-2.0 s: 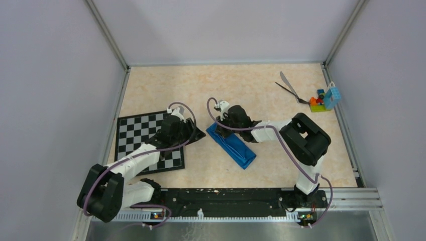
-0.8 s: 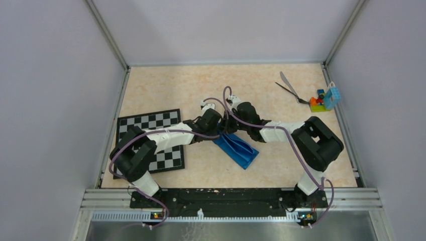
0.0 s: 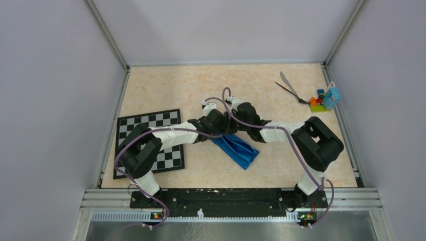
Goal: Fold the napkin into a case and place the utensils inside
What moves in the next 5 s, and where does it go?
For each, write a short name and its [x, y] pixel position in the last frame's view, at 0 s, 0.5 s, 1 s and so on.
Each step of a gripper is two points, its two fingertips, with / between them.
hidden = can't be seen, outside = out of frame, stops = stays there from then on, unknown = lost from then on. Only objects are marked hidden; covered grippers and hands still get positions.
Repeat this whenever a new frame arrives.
blue napkin: [234, 145] [238, 149] [238, 149] [238, 149] [238, 149] [239, 150] [242, 152] [243, 155] [240, 155] [234, 154] [231, 156]
robot's left gripper: [212, 134]/[212, 134] [214, 135]/[217, 135] [216, 137]/[221, 137] [215, 135]/[218, 136] [216, 136]/[218, 136] [216, 137]/[216, 137] [216, 134]/[216, 134] [215, 133]/[215, 133] [217, 133]/[217, 133] [213, 137]/[213, 137] [202, 137]/[206, 137]
robot's right gripper: [217, 129]/[218, 129] [220, 132]/[220, 132] [221, 129]/[221, 129] [222, 128]/[222, 128] [222, 128]/[222, 128] [221, 128]/[221, 128] [221, 135]/[221, 135] [223, 141]/[223, 141] [218, 138]/[218, 138] [212, 137]/[212, 137] [212, 138]/[213, 138]

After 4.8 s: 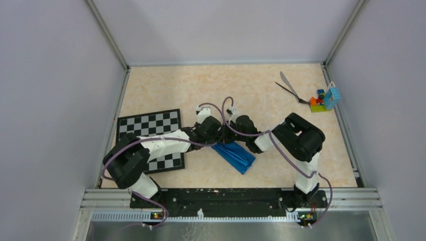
blue napkin: [233, 154] [230, 157] [226, 159] [224, 159] [224, 159] [223, 158] [222, 157] [222, 156] [222, 155] [222, 155] [223, 150]
robot's left gripper: [207, 138]/[213, 137] [204, 144]/[204, 144] [209, 142]/[209, 142] [206, 145]/[207, 145] [210, 153]/[210, 153] [212, 155]/[212, 155] [213, 156]/[213, 156] [213, 156]/[214, 156] [193, 139]/[196, 138] [194, 138]/[196, 137] [200, 138]/[201, 138]
robot's right gripper: [212, 138]/[213, 138] [213, 140]/[213, 140] [211, 143]/[211, 143] [210, 143]/[214, 142] [216, 150]/[220, 147] [214, 152]/[217, 150] [212, 149]/[213, 149] [212, 149]/[212, 149] [210, 150]/[214, 148] [206, 139]/[206, 139] [201, 135]/[202, 135]

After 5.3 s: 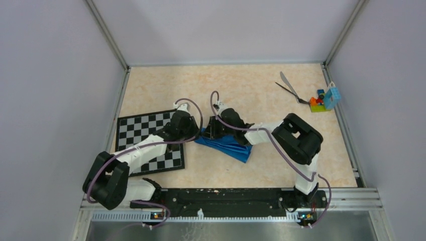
blue napkin: [224, 144] [224, 145] [223, 146] [222, 146] [221, 146] [218, 147] [218, 149] [232, 143] [240, 143] [239, 145] [238, 147]
robot's left gripper: [199, 134]/[202, 133] [204, 136]/[205, 136] [206, 131]/[209, 131] [193, 121]/[202, 119] [184, 119]/[193, 116] [180, 120]/[189, 118] [183, 123]/[191, 121] [190, 125]/[198, 123] [219, 133]/[225, 132] [238, 123]/[242, 123] [229, 128]/[236, 128]
robot's right gripper: [202, 134]/[204, 134] [219, 142]/[219, 142] [215, 142]/[223, 136] [216, 154]/[223, 140] [218, 149]/[221, 143] [213, 144]/[214, 144] [214, 145]/[214, 145] [235, 138]/[236, 138] [252, 127]/[258, 129] [247, 160]/[248, 160] [240, 157]/[244, 157]

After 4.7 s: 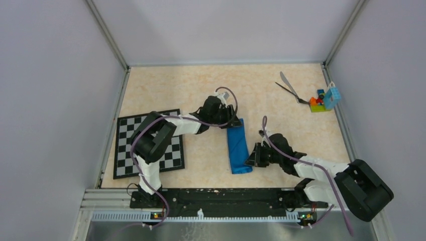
dark fork: [293, 94] [293, 94] [293, 94] [293, 94] [293, 94] [293, 94] [293, 94] [293, 94] [293, 94] [293, 93] [268, 105]
robot's left gripper: [237, 125]/[242, 124] [223, 144]/[230, 143] [220, 146]/[227, 146] [218, 148]/[226, 148] [216, 148]/[224, 149] [218, 145]/[225, 148] [210, 142]/[220, 150] [205, 139]/[216, 147] [205, 140]/[216, 148] [204, 140]/[215, 148] [212, 153]/[222, 156]
robot's right gripper: [244, 162]/[245, 162] [240, 171]/[241, 171] [234, 170]/[235, 170] [235, 167]/[240, 166] [243, 164]/[250, 164] [274, 102]/[289, 100] [297, 99]/[307, 95] [296, 95]/[299, 93] [294, 96]/[296, 95] [294, 95]/[294, 95] [270, 104]/[271, 104]

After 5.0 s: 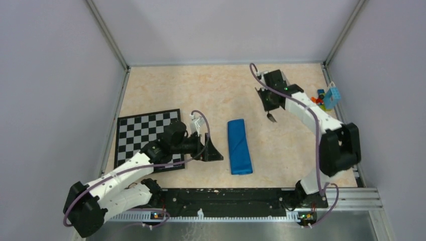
dark fork: [266, 107] [253, 159] [251, 165] [248, 164] [245, 161] [243, 157] [242, 152] stops
robot's left gripper: [214, 156]/[223, 157] [233, 165]/[234, 165] [237, 167]/[237, 167] [238, 169]/[238, 169] [238, 169]/[238, 169] [238, 169]/[238, 169] [238, 169]/[238, 169] [238, 169]/[238, 169] [239, 169]/[239, 169] [239, 169]/[239, 169] [236, 169]/[243, 169]
robot's right gripper: [268, 108]/[268, 108] [254, 161]/[254, 161] [253, 167]/[253, 167] [250, 164]/[250, 164] [246, 160]/[246, 160] [245, 155]/[245, 155] [244, 151]/[245, 151] [243, 149]/[244, 149] [242, 147]/[244, 147] [243, 143]/[255, 141] [278, 97]/[292, 97]

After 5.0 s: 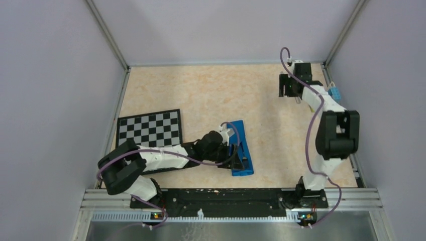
silver table knife: [290, 87] [291, 87] [291, 87] [286, 92] [283, 120] [283, 121] [283, 121] [282, 121] [282, 124] [278, 121] [276, 120]
robot's left gripper: [236, 167]/[244, 168] [236, 157]/[245, 163] [232, 154]/[242, 160] [228, 151]/[239, 156] [231, 150]/[242, 152] [237, 149]/[248, 150] [234, 143]/[244, 147] [229, 143]/[238, 149] [230, 143]/[241, 149] [256, 132]/[268, 139] [269, 138]/[269, 138]
robot's right gripper: [280, 94]/[292, 93] [289, 84]/[298, 83] [288, 89]/[293, 89] [283, 93]/[283, 93] [281, 121]/[282, 121] [280, 124]/[284, 125] [278, 126]/[284, 128] [281, 126]/[282, 126] [282, 128]/[282, 128] [275, 127]/[276, 127] [272, 125]/[272, 125]

